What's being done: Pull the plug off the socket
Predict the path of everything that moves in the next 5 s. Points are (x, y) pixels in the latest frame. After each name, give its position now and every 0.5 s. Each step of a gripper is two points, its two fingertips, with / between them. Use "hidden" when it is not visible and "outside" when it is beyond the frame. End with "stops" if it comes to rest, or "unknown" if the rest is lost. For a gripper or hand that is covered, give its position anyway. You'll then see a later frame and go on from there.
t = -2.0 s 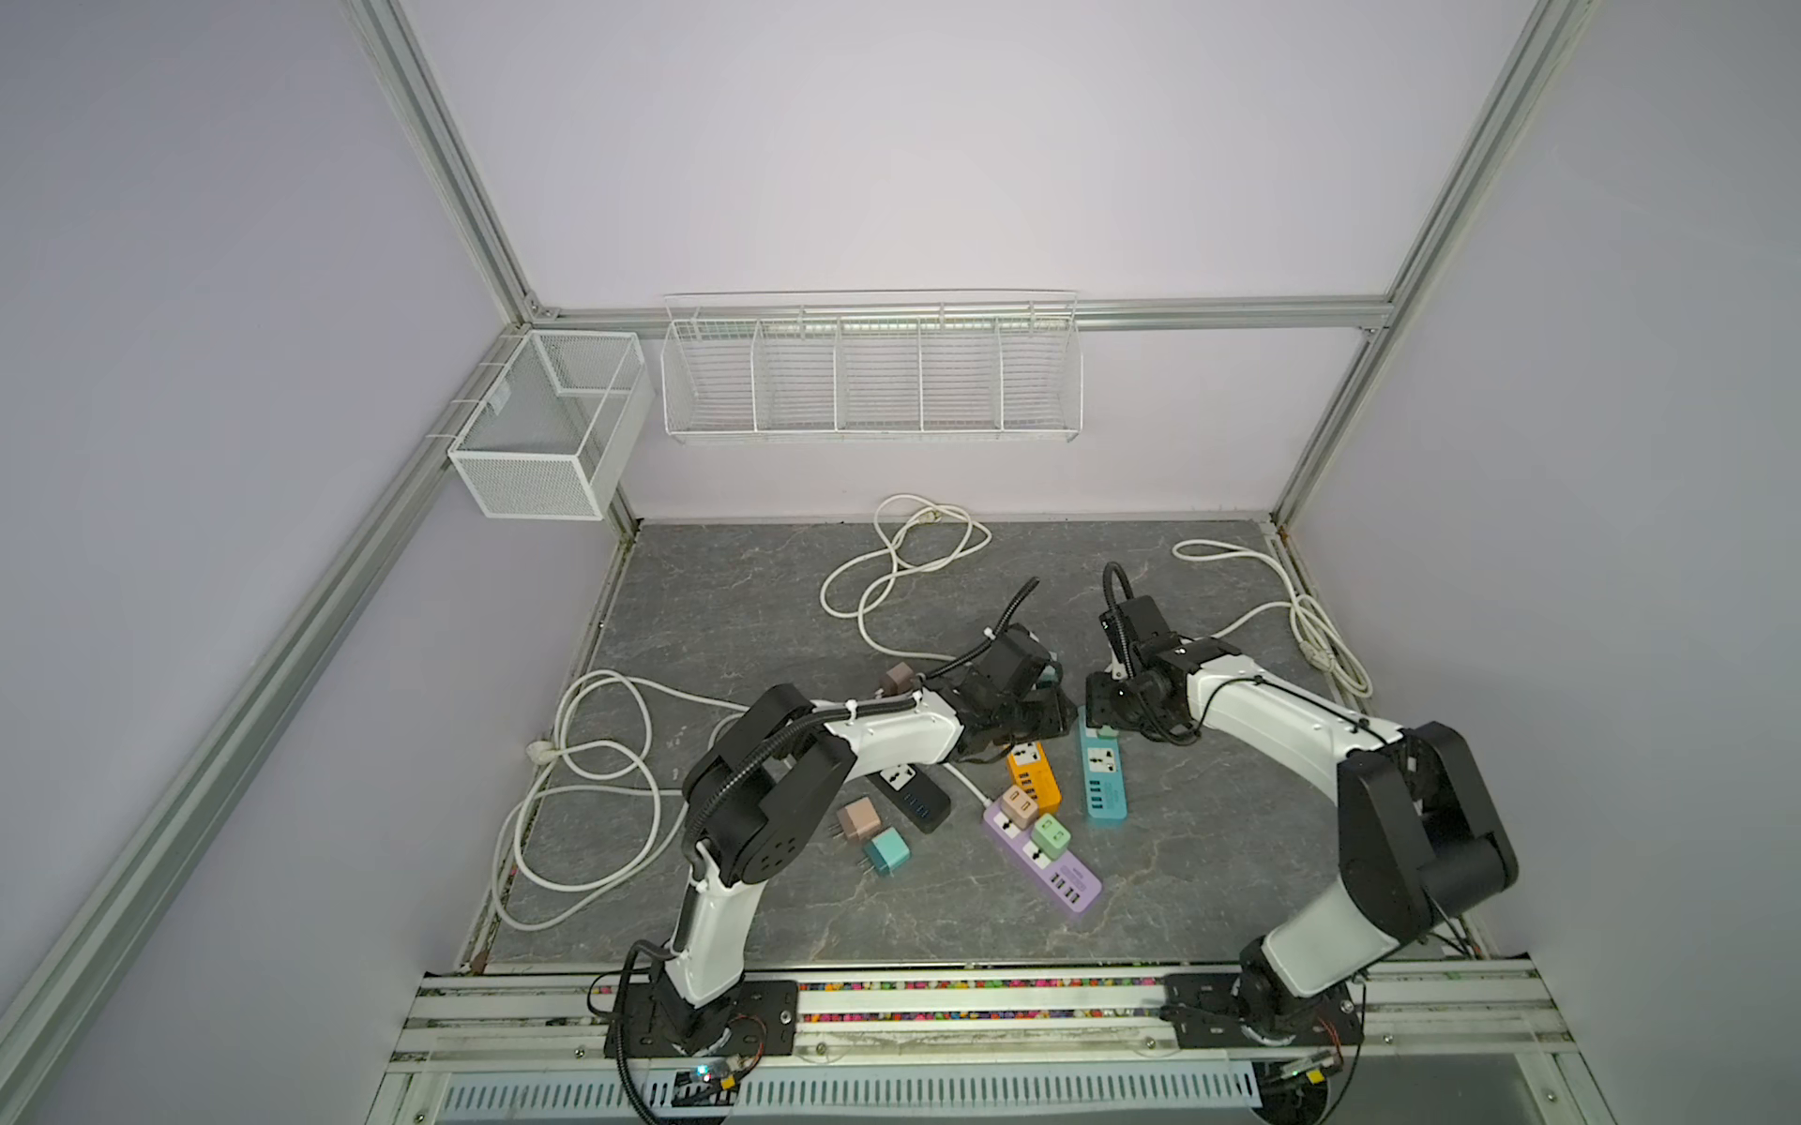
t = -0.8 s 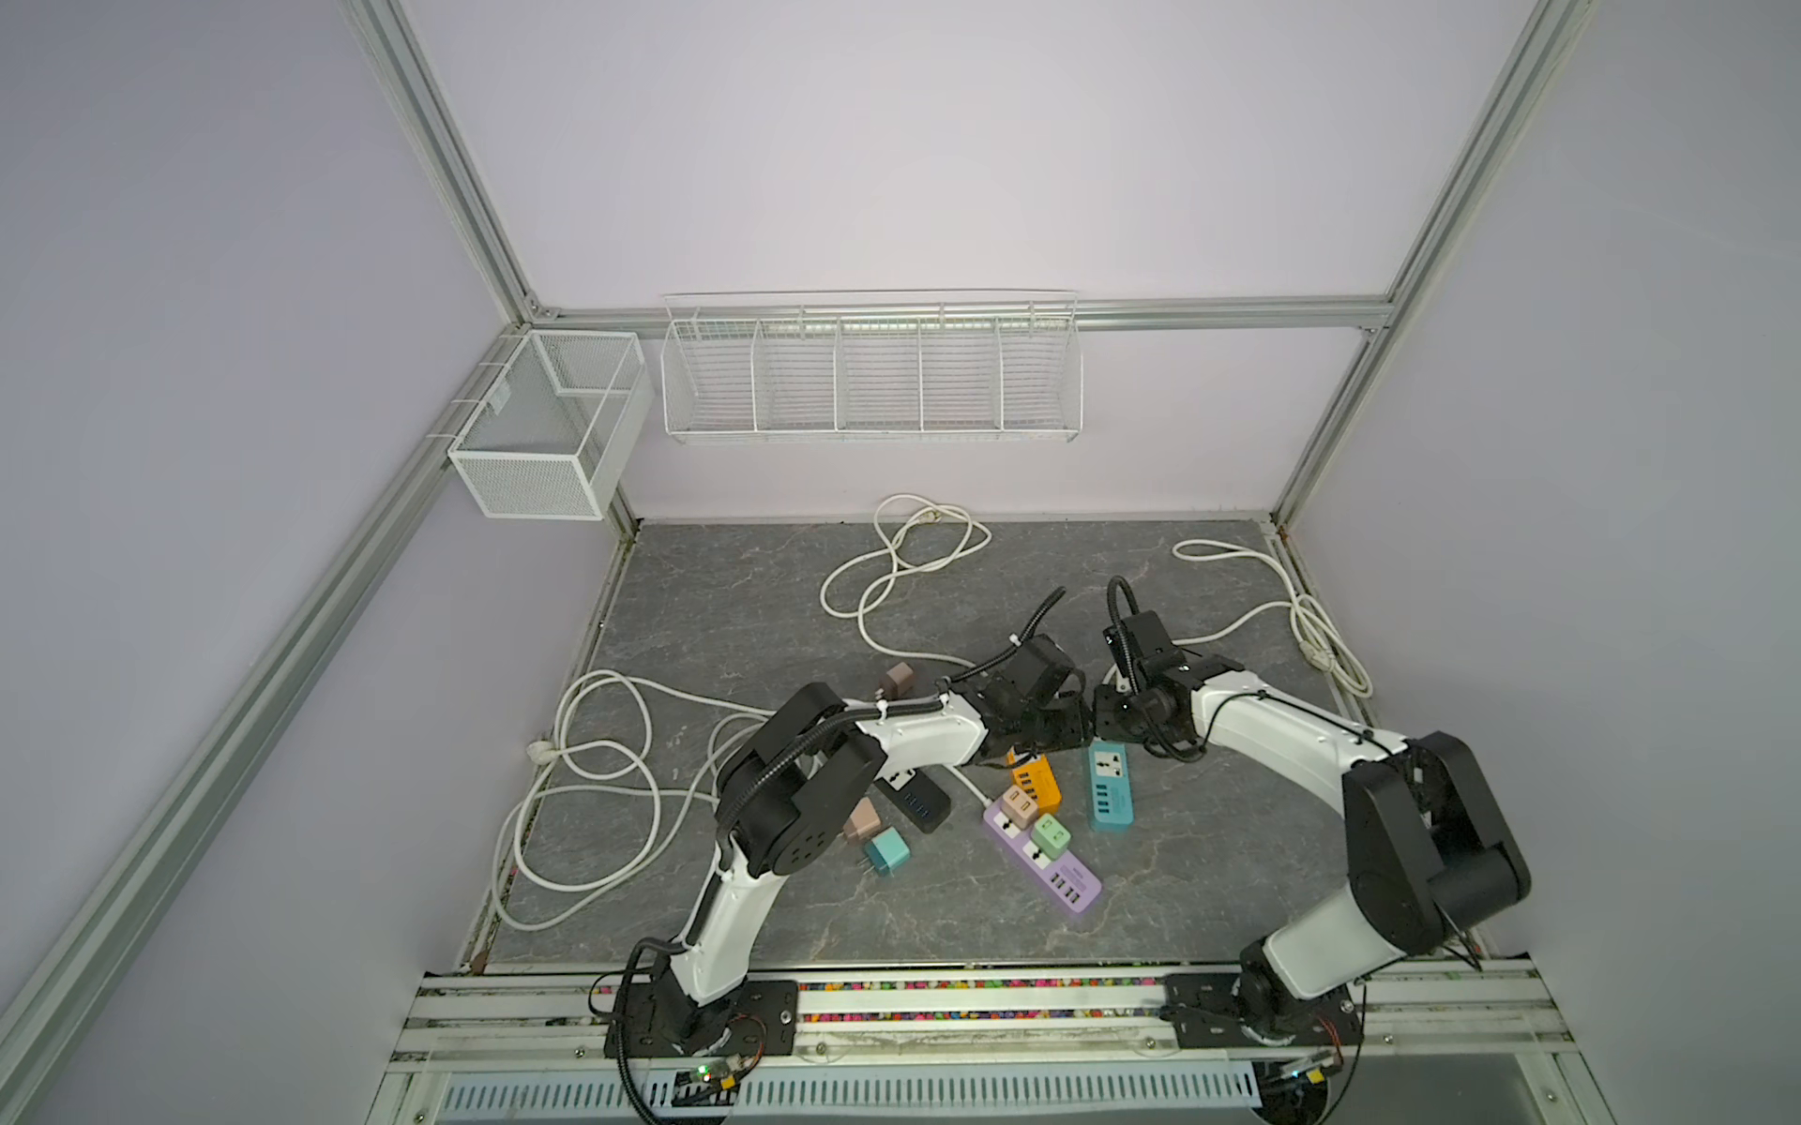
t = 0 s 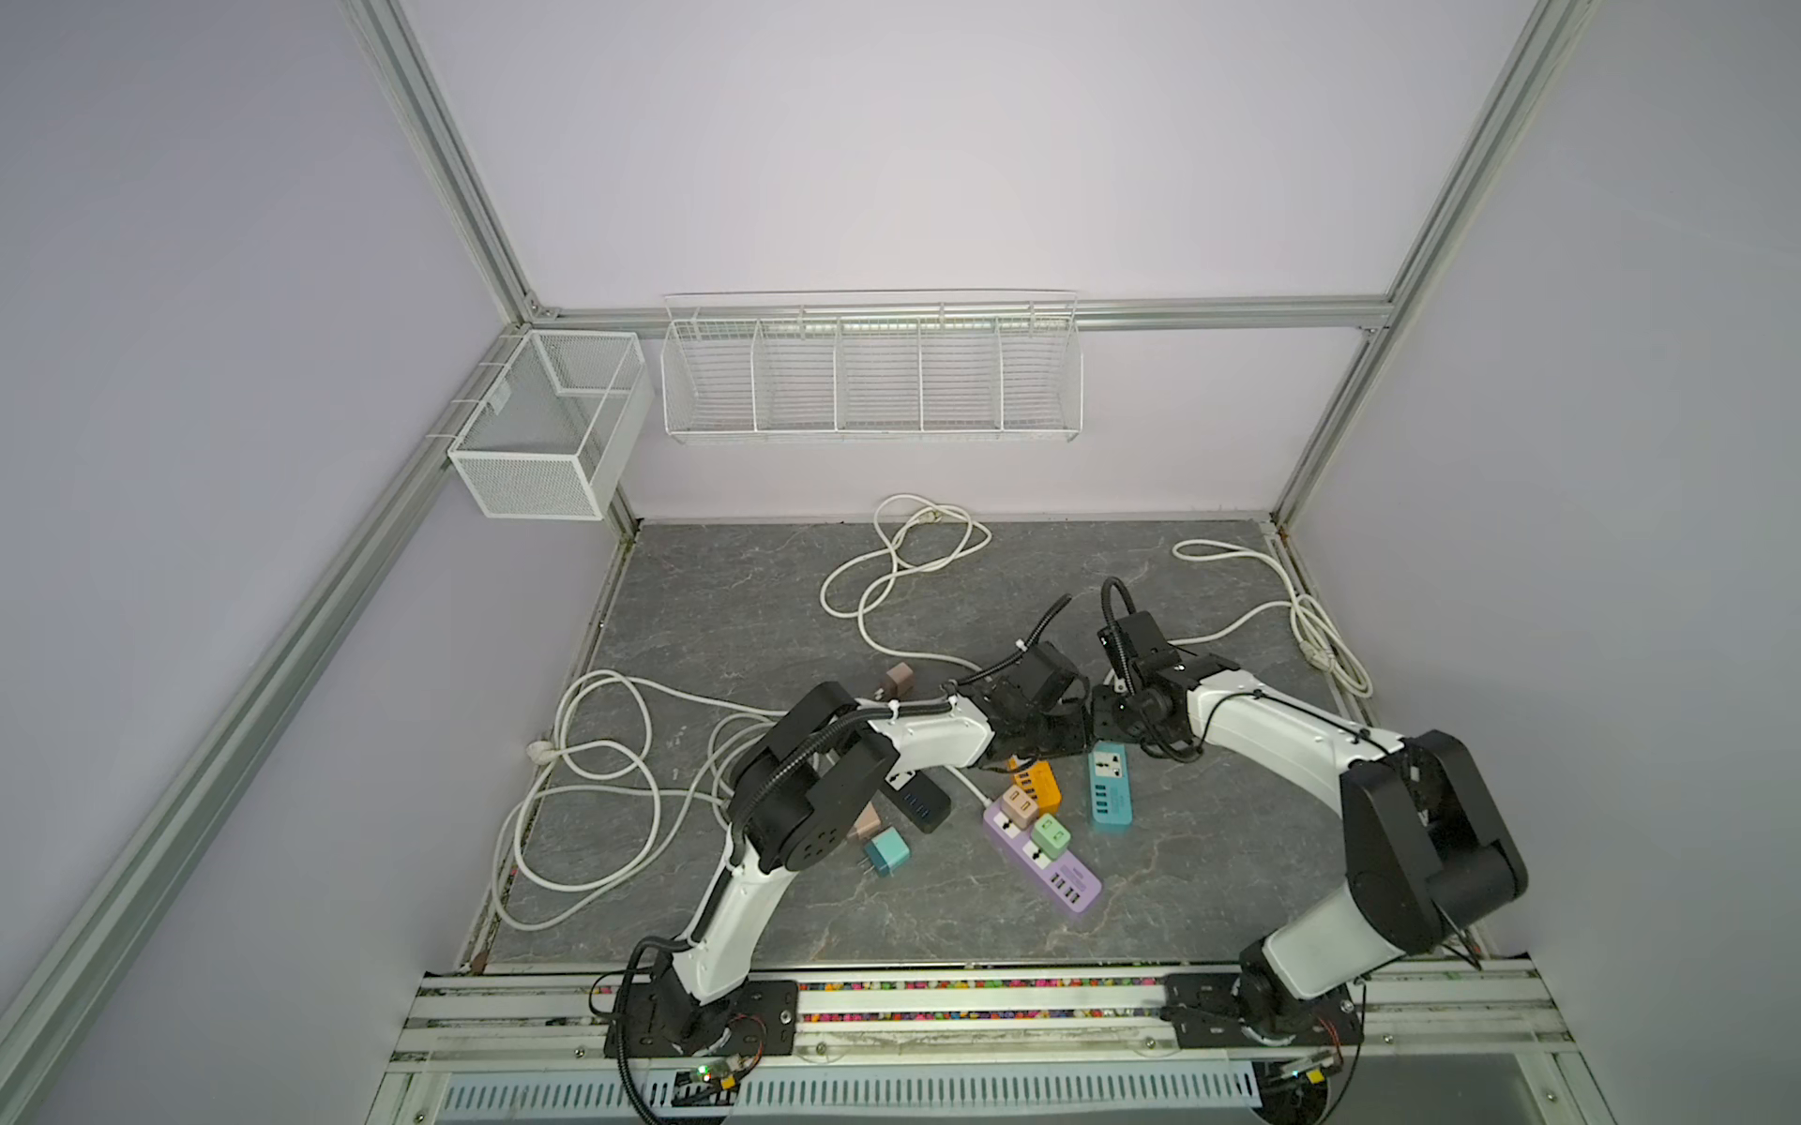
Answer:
left gripper: (1092, 748)/(1092, 731) (1092, 748)/(1092, 731) (1092, 748)/(1092, 731) (1092, 751)/(1092, 734) (1092, 748)/(1092, 731) (1063, 714)/(1063, 694) (1027, 717)/(1027, 695) (1012, 721)/(1012, 698) (1003, 723)/(1003, 700) (1000, 723)/(1000, 700) (993, 735)/(991, 710)
right gripper: (1098, 737)/(1098, 712) (1098, 737)/(1098, 712) (1098, 737)/(1098, 712) (1098, 737)/(1098, 709) (1127, 729)/(1129, 701) (1121, 728)/(1126, 700) (1078, 721)/(1084, 695) (1057, 707)/(1063, 682) (1042, 699)/(1049, 675) (1037, 693)/(1046, 666) (1050, 703)/(1055, 669)

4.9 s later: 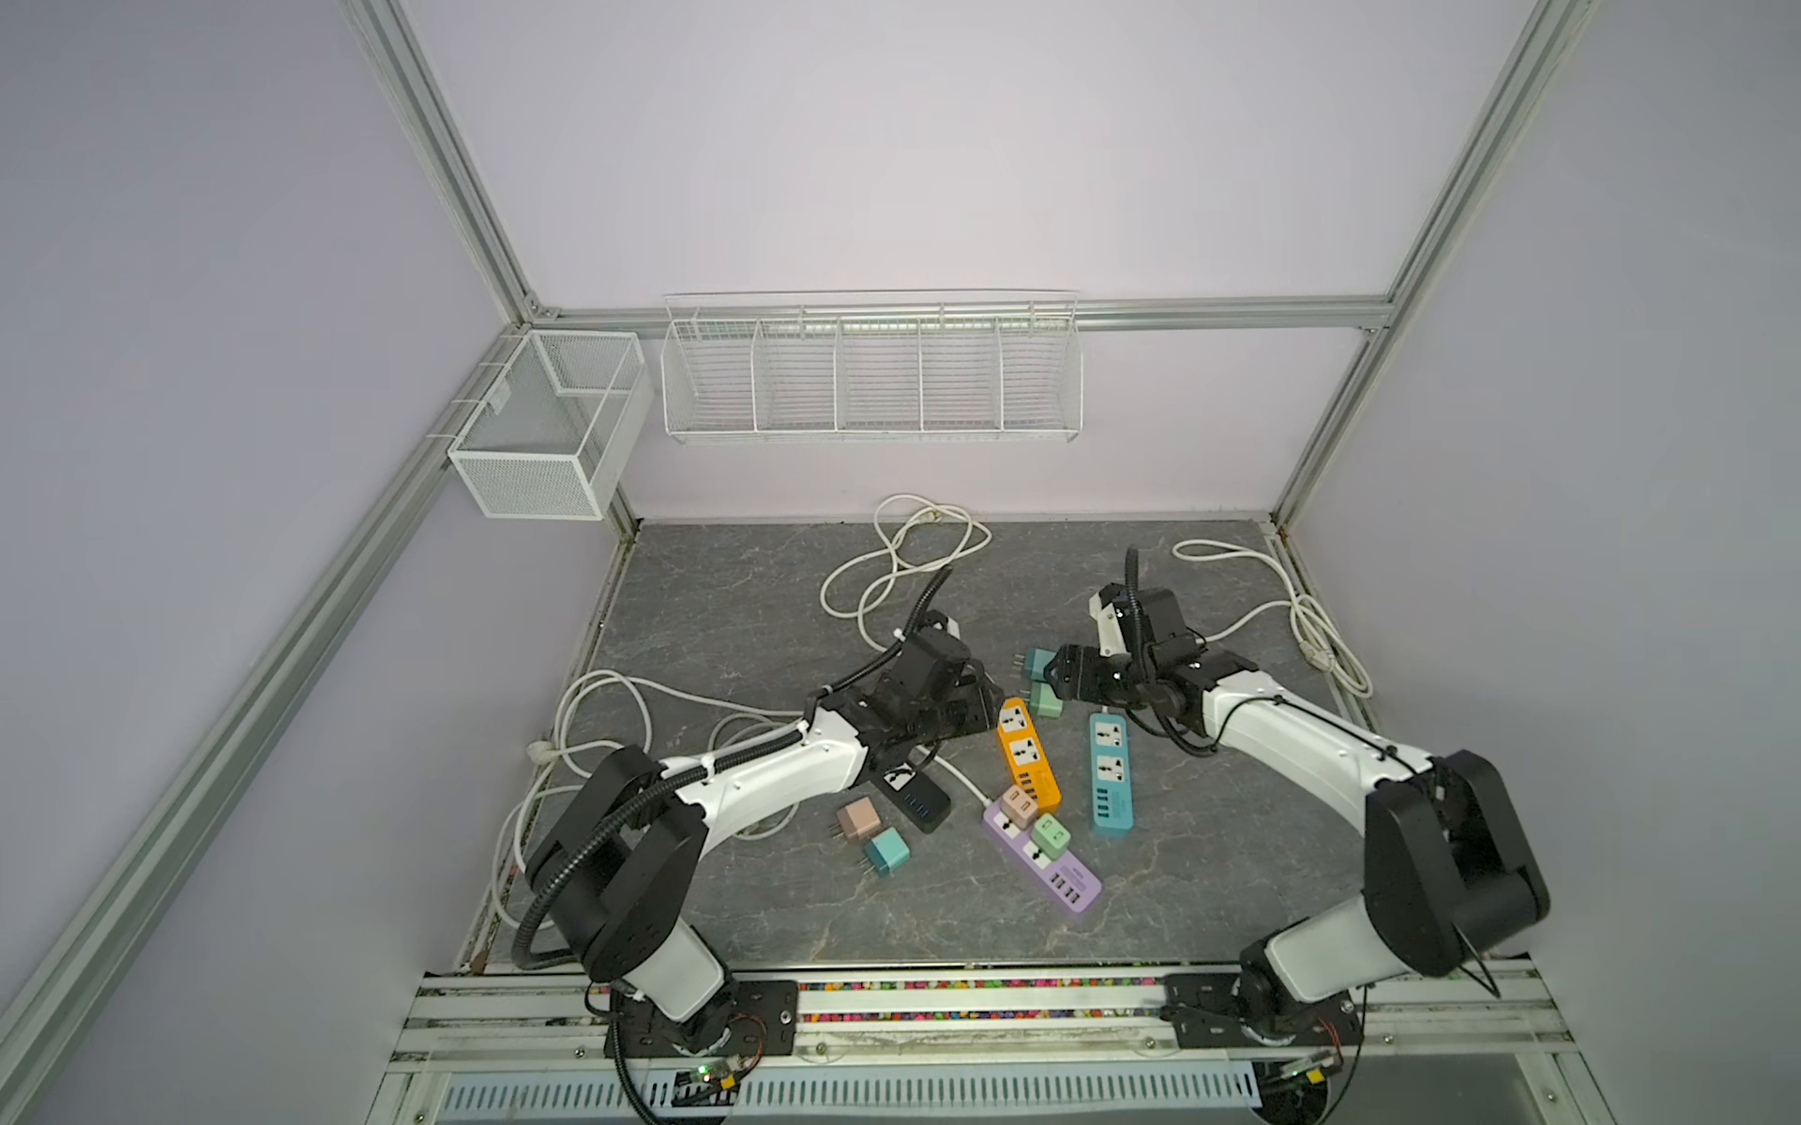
left gripper: (996, 723)/(996, 697) (984, 770)/(979, 745) (980, 806)/(977, 783) (986, 820)/(983, 799) stops
right gripper: (1047, 689)/(1053, 655) (1059, 741)/(1060, 707) (1047, 798)/(1038, 767) (1028, 826)/(1010, 795) (1022, 823)/(1002, 796) (1020, 820)/(1002, 796) (1019, 818)/(1002, 796) (1019, 818)/(1002, 796) (1020, 820)/(1003, 797) (1023, 815)/(1006, 793) (1036, 785)/(1022, 759)

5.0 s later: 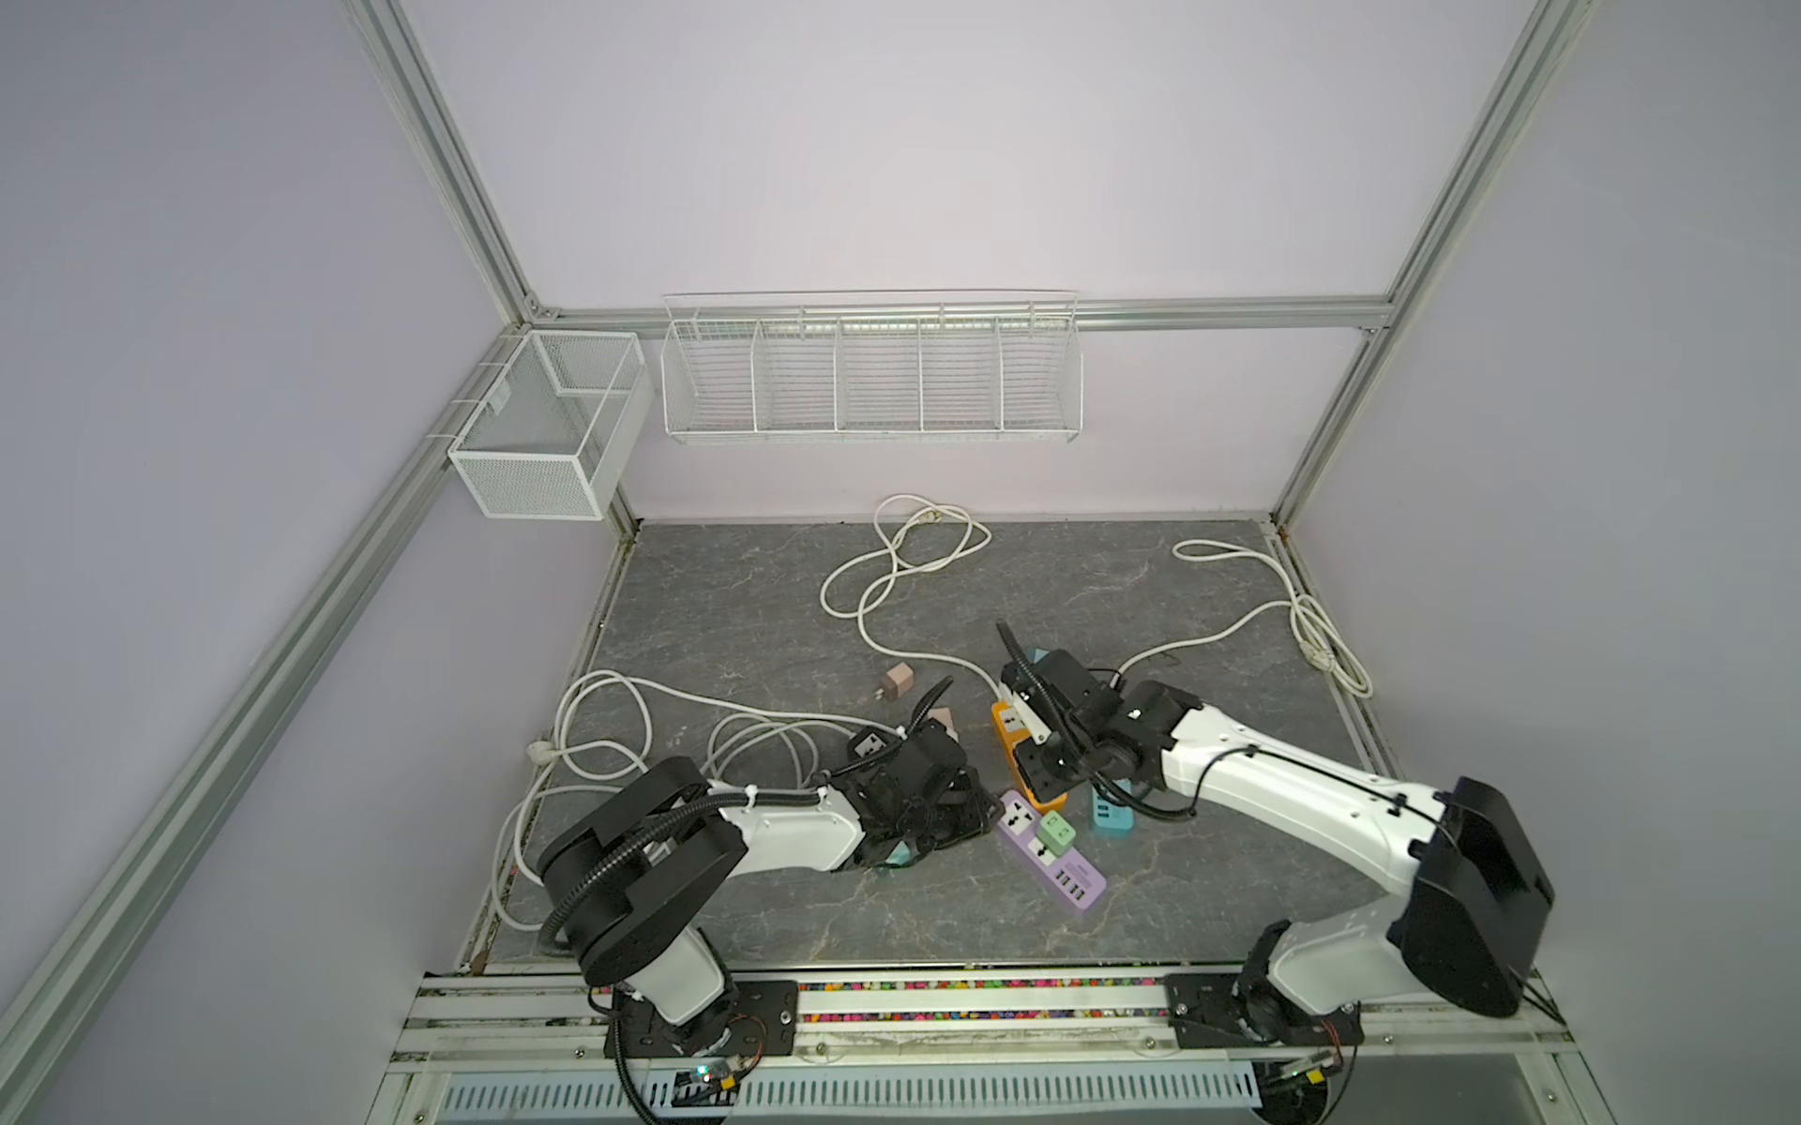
left gripper: (996, 824)/(996, 804) (988, 798)/(986, 777) (972, 773)/(970, 751) (945, 770)/(945, 748) (932, 777)/(932, 754) (929, 779)/(929, 757) (929, 779)/(929, 757) (929, 779)/(929, 757) (954, 787)/(954, 765) (984, 821)/(984, 799) (1002, 836)/(1002, 814)
right gripper: (1036, 785)/(1022, 759) (1032, 762)/(1023, 737) (1015, 743)/(1011, 718) (978, 731)/(977, 706) (961, 724)/(963, 699) (955, 723)/(958, 697) (946, 723)/(948, 695) (960, 703)/(965, 672) (1013, 734)/(1010, 700) (1047, 814)/(1036, 780) (1060, 855)/(1041, 821)

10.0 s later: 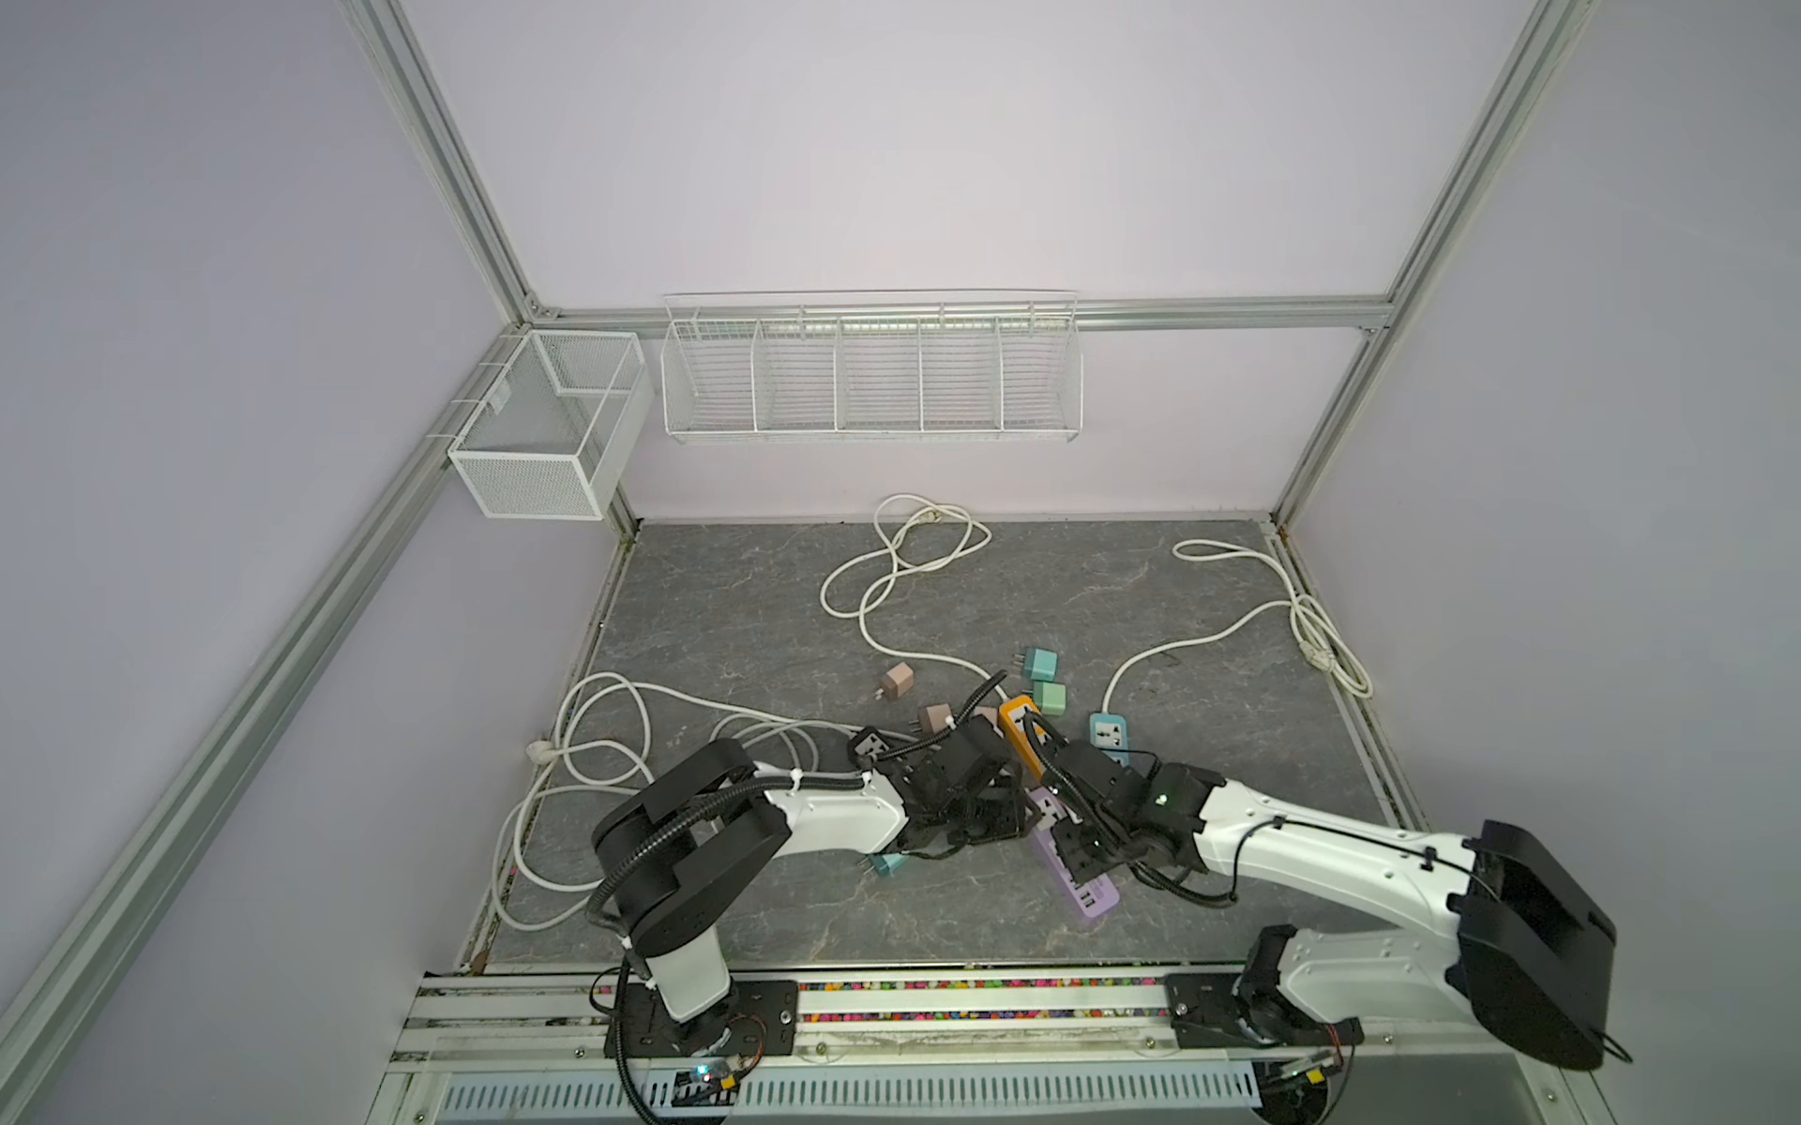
left gripper: (1038, 827)/(1036, 804) (1038, 838)/(1034, 816) (1038, 847)/(1033, 824) (1040, 847)/(1034, 824) (1044, 847)/(1038, 824) (1015, 805)/(1012, 780) (967, 775)/(966, 751) (928, 762)/(928, 739) (915, 770)/(915, 747) (912, 771)/(912, 748) (888, 750)/(888, 728)
right gripper: (1078, 861)/(1061, 835) (1071, 857)/(1054, 832) (1067, 855)/(1050, 830) (1068, 855)/(1051, 830) (1082, 840)/(1067, 815) (1086, 799)/(1077, 774) (1032, 784)/(1027, 758) (980, 778)/(979, 752) (960, 786)/(960, 760) (951, 792)/(951, 760) (974, 762)/(974, 727)

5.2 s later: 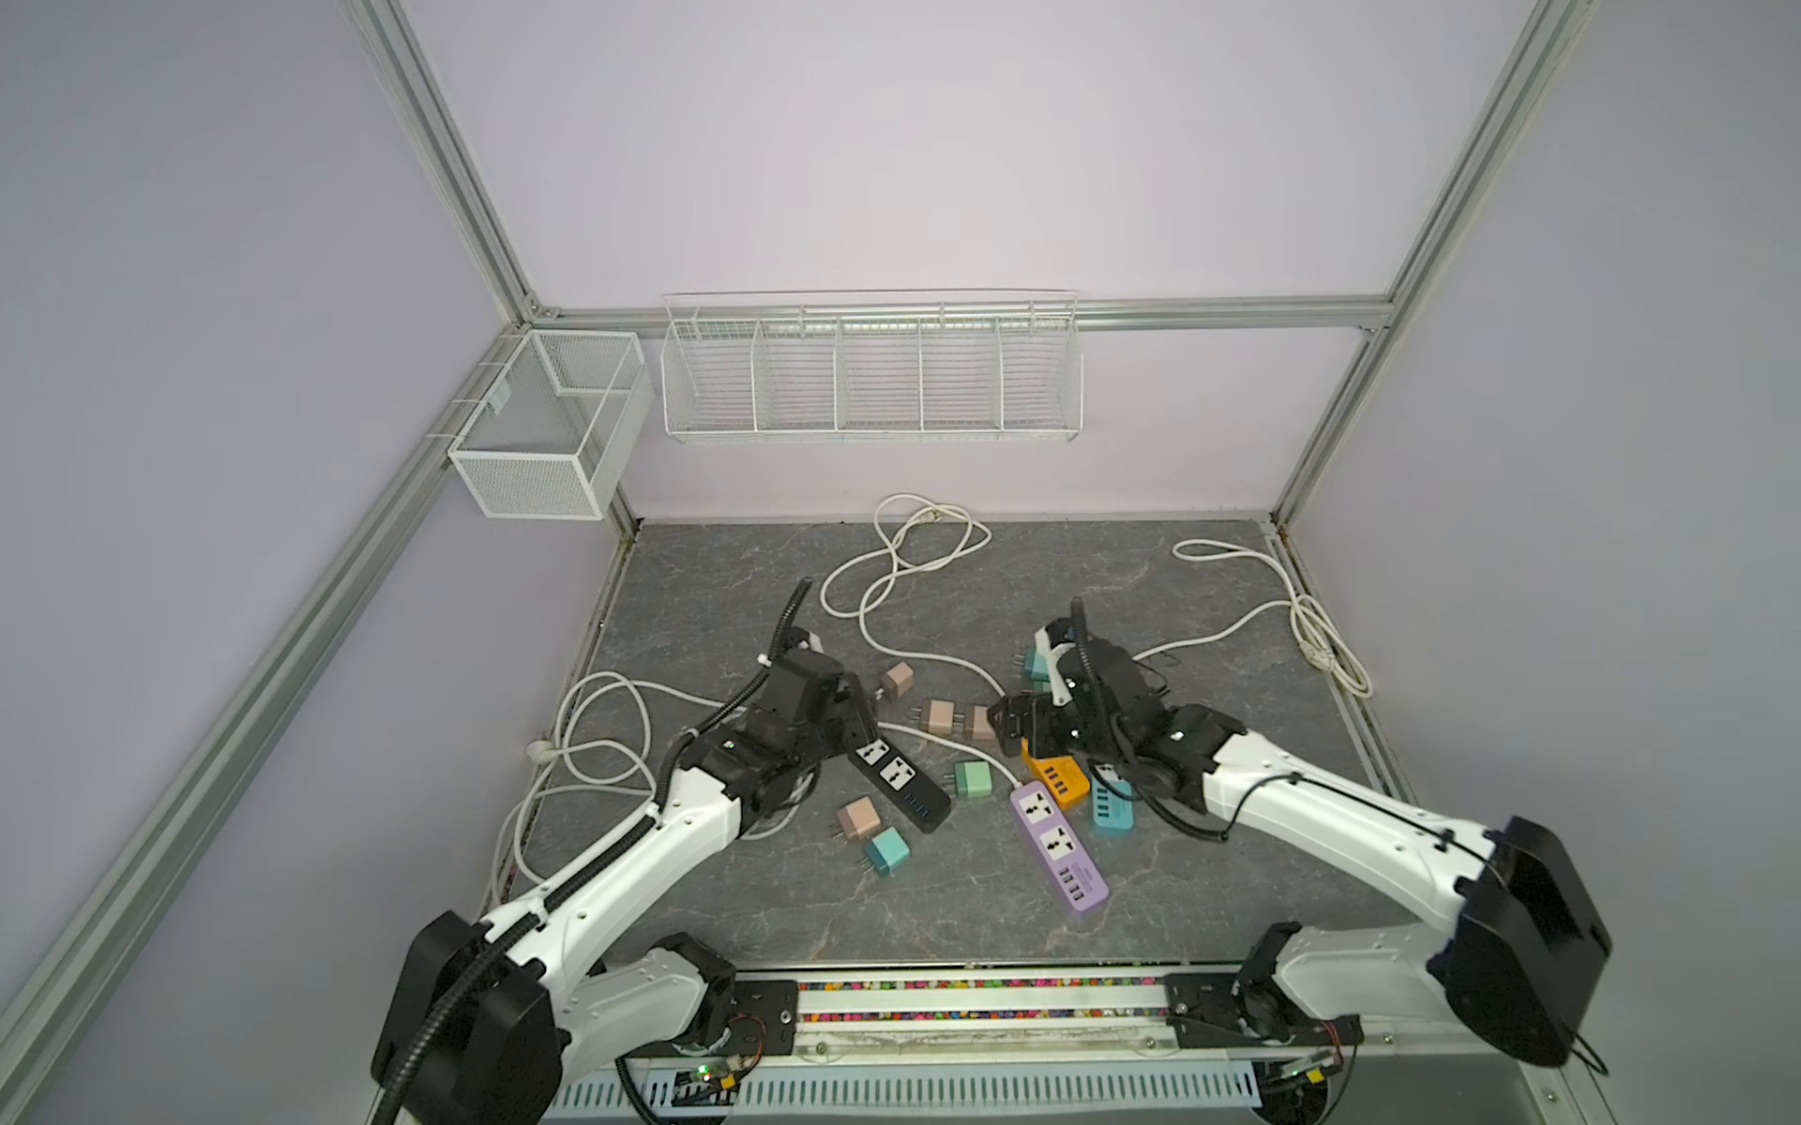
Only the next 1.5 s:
left gripper: (870, 734)/(870, 712) (720, 669)/(720, 641) (736, 705)/(732, 676) (757, 696)/(739, 655)
right gripper: (993, 737)/(993, 703) (1210, 700)/(1227, 664) (1192, 701)/(1200, 667) (1173, 710)/(1177, 672)

